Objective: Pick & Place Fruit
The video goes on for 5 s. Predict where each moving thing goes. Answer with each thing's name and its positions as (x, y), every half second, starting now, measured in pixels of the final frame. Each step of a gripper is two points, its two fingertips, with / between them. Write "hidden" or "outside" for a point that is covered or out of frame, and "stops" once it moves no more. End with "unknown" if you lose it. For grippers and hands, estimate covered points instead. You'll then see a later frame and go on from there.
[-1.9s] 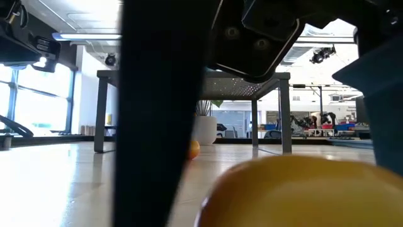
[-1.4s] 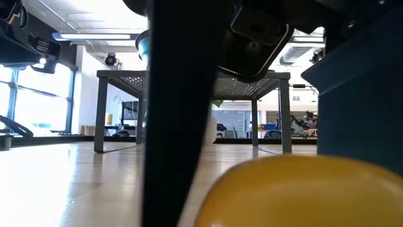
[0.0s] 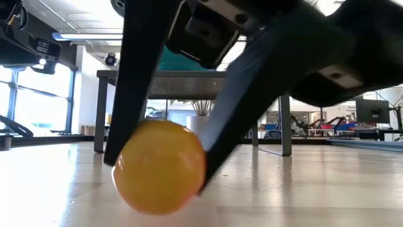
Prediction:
yellow-orange round fruit: (159, 167) (140, 21) hidden hidden hidden hidden hidden hidden hidden hidden hidden
robot's left gripper: (35, 56)/(35, 56) (35, 54)/(35, 54) (36, 52)/(36, 52) (20, 63)/(20, 63) (39, 53)/(39, 53) (70, 36)/(70, 36) (76, 37)/(76, 37) stops
robot's right gripper: (130, 158)/(187, 180) (131, 27)/(154, 45) outside (189, 26)/(196, 30) (205, 51)/(210, 53) (202, 50)/(211, 54) (195, 11)/(204, 21) outside outside outside (227, 51)/(227, 51)

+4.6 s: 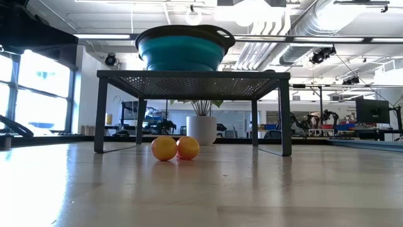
yellow-orange round fruit: (164, 148) (164, 148) (164, 148) (164, 148) (164, 148) (164, 148) (164, 148) (164, 148) (153, 147) (147, 147) (150, 147)
robot's right gripper: outside (238, 64)/(238, 64) (232, 139)/(232, 139) (229, 99)/(229, 99) (212, 120)/(212, 120) (199, 127)/(211, 134) (185, 150)/(210, 158) (184, 153)/(204, 154) (167, 165)/(187, 161) (165, 170)/(186, 166) (171, 172)/(186, 168)

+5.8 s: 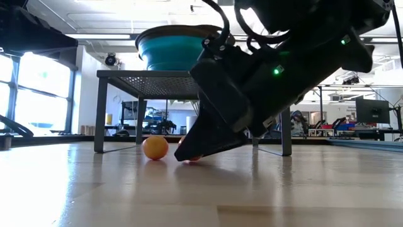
red-orange round fruit: (191, 148) (185, 53) hidden hidden hidden hidden hidden hidden hidden hidden hidden
robot's left gripper: (76, 39)/(76, 39) (76, 39)/(76, 39) (76, 38)/(76, 38) (76, 38)/(76, 38) (76, 38)/(76, 38) (76, 38)/(76, 38) (76, 38)/(76, 38) (76, 38)/(76, 38) (76, 39)/(76, 39) (75, 38)/(75, 38) (68, 28)/(68, 28)
robot's right gripper: (178, 157)/(188, 157) (163, 65)/(174, 75) outside (188, 27)/(195, 33) (185, 19)/(198, 29) outside outside outside (207, 14)/(207, 14) (210, 13)/(210, 13) (278, 24)/(278, 24)

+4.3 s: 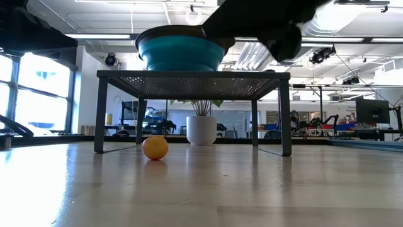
robot's left gripper: (76, 39)/(76, 39) (64, 34)/(64, 34) (77, 25)/(77, 24) (99, 28)/(99, 28) (125, 12)/(125, 12) (159, 72)/(159, 72) (140, 130)/(140, 130) (150, 135)/(150, 135) (127, 112)/(128, 112) (136, 151)/(137, 151) (118, 156)/(143, 154)
robot's right gripper: (205, 26)/(205, 27) (251, 17)/(251, 18) (300, 23)/(300, 23) (299, 23)/(299, 23) (308, 38)/(308, 38) (325, 31)/(325, 31) (331, 40)/(331, 40) (332, 45)/(332, 45) (331, 43)/(331, 43) (330, 43)/(330, 43) (324, 47)/(324, 47)

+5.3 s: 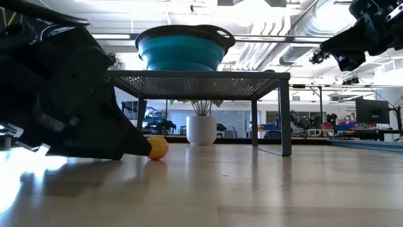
yellow-orange round fruit: (156, 148) (156, 148) (154, 148) (153, 147) (150, 147) (149, 149) (165, 101) (184, 9) hidden (182, 13) hidden
robot's left gripper: (124, 157)/(150, 155) (140, 152)/(167, 155) (152, 153)/(181, 156) (156, 154)/(175, 157) (158, 158)/(172, 160) (160, 159)/(170, 159) (183, 114)/(195, 109) (209, 3)/outside outside (185, 28)/(193, 28) (183, 41)/(192, 40)
robot's right gripper: (322, 46)/(322, 47) (322, 46)/(322, 46) (323, 47)/(323, 47) (323, 48)/(323, 48) (324, 48)/(324, 48) (325, 47)/(324, 48) (325, 47)/(325, 48) (327, 48)/(327, 48) (331, 47)/(331, 47) stops

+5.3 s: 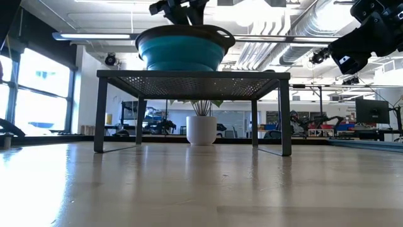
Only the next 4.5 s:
robot's left gripper: (190, 38)/(199, 37) (192, 31)/(198, 31) (199, 4)/(200, 4) outside outside (206, 35)/(206, 34) (151, 1)/(151, 0) outside outside outside
robot's right gripper: (331, 47)/(331, 47) (332, 46)/(332, 46) (337, 43)/(337, 44) (337, 44)/(337, 44) (337, 44)/(337, 44) (337, 44)/(337, 44) (328, 42)/(328, 42) (316, 15)/(316, 15) (303, 10)/(303, 10) (295, 11)/(295, 11)

